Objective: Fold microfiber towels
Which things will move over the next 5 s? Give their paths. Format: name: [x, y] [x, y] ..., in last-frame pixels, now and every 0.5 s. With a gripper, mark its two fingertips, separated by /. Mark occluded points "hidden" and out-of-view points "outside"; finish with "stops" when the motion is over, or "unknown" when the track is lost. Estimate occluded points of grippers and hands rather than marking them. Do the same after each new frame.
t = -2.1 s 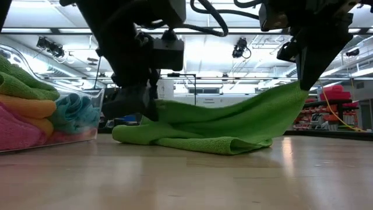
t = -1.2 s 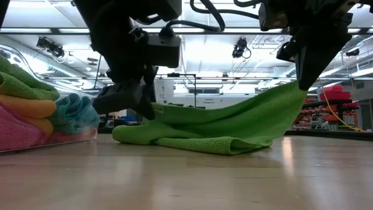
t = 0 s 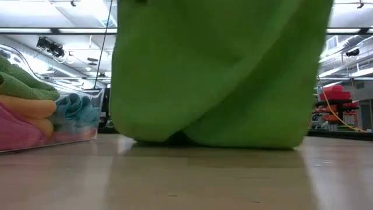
green microfiber towel: [216, 67] [227, 79] [221, 105] [201, 124] [196, 119] [191, 115] [187, 113] [187, 114] [189, 113] [190, 117] [191, 121]
robot's left gripper: [144, 9]/[143, 9] outside outside [148, 14]/[148, 14] [137, 83]/[137, 83] [143, 84]/[143, 85] [149, 84]/[149, 84] [154, 84]/[154, 84] [151, 83]/[151, 83] [148, 101]/[148, 101] [153, 103]/[153, 103]
robot's right gripper: outside outside outside [280, 20]/[279, 20] [246, 80]/[246, 80] [230, 83]/[230, 82] [224, 82]/[224, 82] [231, 89]/[231, 89] [240, 91]/[240, 91] [241, 91]/[241, 91] [253, 107]/[253, 107]

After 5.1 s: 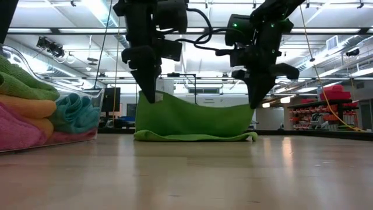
green microfiber towel: [191, 121] [192, 125] [192, 125] [193, 129] [194, 134] [194, 134] [194, 134] [196, 134] stops
robot's left gripper: [153, 102]/[153, 102] [150, 115]/[150, 115] [146, 115]/[146, 115] [148, 115]/[146, 115] [139, 114]/[134, 115] [150, 124]/[148, 126] [141, 130]/[140, 132] [153, 143]/[151, 145] [179, 132]/[178, 133] [158, 114]/[150, 115] [154, 128]/[138, 136]
robot's right gripper: [253, 108]/[252, 108] [253, 111]/[252, 111] [257, 112]/[256, 112] [259, 112]/[255, 112] [273, 111]/[266, 111] [227, 100]/[223, 101] [227, 116]/[223, 116] [232, 120]/[229, 121] [236, 83]/[233, 85] [239, 61]/[233, 65] [239, 52]/[232, 57]

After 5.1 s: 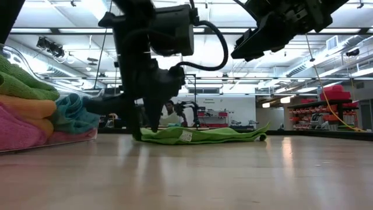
green microfiber towel: [198, 135] [198, 135] [198, 135] [193, 135] [177, 127] [167, 118] [173, 121] [179, 124] [181, 125] stops
robot's left gripper: [154, 132]/[139, 139] [152, 134]/[140, 141] [156, 137]/[148, 141] [152, 143]/[151, 143] [133, 138]/[133, 138] [138, 107]/[137, 107] [159, 116]/[158, 116] [170, 122]/[168, 122] [181, 122]/[175, 123] [193, 112]/[179, 114] [172, 100]/[162, 96]
robot's right gripper: [239, 52]/[232, 56] [239, 52]/[232, 57] [236, 58]/[229, 63] [232, 74]/[226, 78] [232, 75]/[226, 78] [244, 85]/[237, 88] [243, 91]/[237, 93] [242, 88]/[236, 91] stops

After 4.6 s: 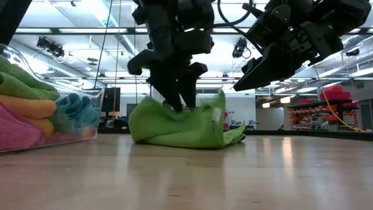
green microfiber towel: [182, 125] [183, 127] [183, 127] [183, 126] [183, 126] [183, 125] [185, 130] [186, 133] [186, 134] [182, 135] [177, 136]
robot's left gripper: [193, 109]/[180, 111] [165, 99]/[155, 94] [139, 98]/[122, 96] [144, 115]/[130, 117] [146, 114]/[139, 121] [144, 114]/[141, 116] [150, 110]/[150, 110] [158, 125]/[157, 126] [160, 125]/[153, 130] [167, 109]/[158, 115] [153, 136]/[147, 140]

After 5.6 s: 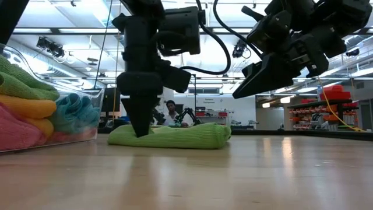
green microfiber towel: [171, 136] [171, 137] [171, 137] [171, 137] [171, 137] [171, 137] [172, 137] [174, 133] [171, 126] [163, 121] [161, 121]
robot's left gripper: [143, 141]/[142, 142] [140, 126]/[141, 126] [161, 101]/[152, 104] [157, 121]/[141, 132] [159, 121]/[141, 137] [150, 131]/[134, 150] [142, 144]/[139, 147] [141, 137]/[140, 137] [137, 125]/[136, 125] [140, 104]/[139, 104] [127, 113]/[124, 114]
robot's right gripper: [239, 96]/[234, 97] [239, 96]/[234, 97] [241, 97]/[235, 99] [241, 96]/[235, 98] [241, 96]/[235, 97] [239, 93]/[233, 94] [240, 88]/[233, 91] [234, 87]/[225, 87] [215, 122]/[198, 107] [202, 141]/[194, 126] [204, 144]/[199, 140]

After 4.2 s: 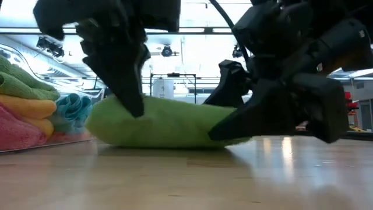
green microfiber towel: [168, 122] [159, 120] [164, 123] [177, 124] [191, 124] [193, 128] [191, 123] [193, 116] [196, 114] [198, 113] [217, 116]
robot's left gripper: [139, 115]/[139, 115] [137, 105]/[137, 105] [123, 120]/[121, 122] [124, 106]/[113, 106] [142, 118]/[133, 127] [118, 114]/[97, 125] [129, 128]/[97, 153] [146, 139]/[136, 172] [142, 139]/[132, 161] [133, 145]/[131, 146] [144, 128]/[143, 128]
robot's right gripper: [210, 135]/[196, 117] [202, 146]/[194, 135] [205, 143]/[204, 142] [219, 128]/[218, 128] [250, 134]/[249, 134] [242, 135]/[241, 135] [235, 122]/[235, 122] [235, 114]/[234, 114] [234, 113]/[234, 113] [238, 110]/[238, 111] [277, 126]/[271, 127]

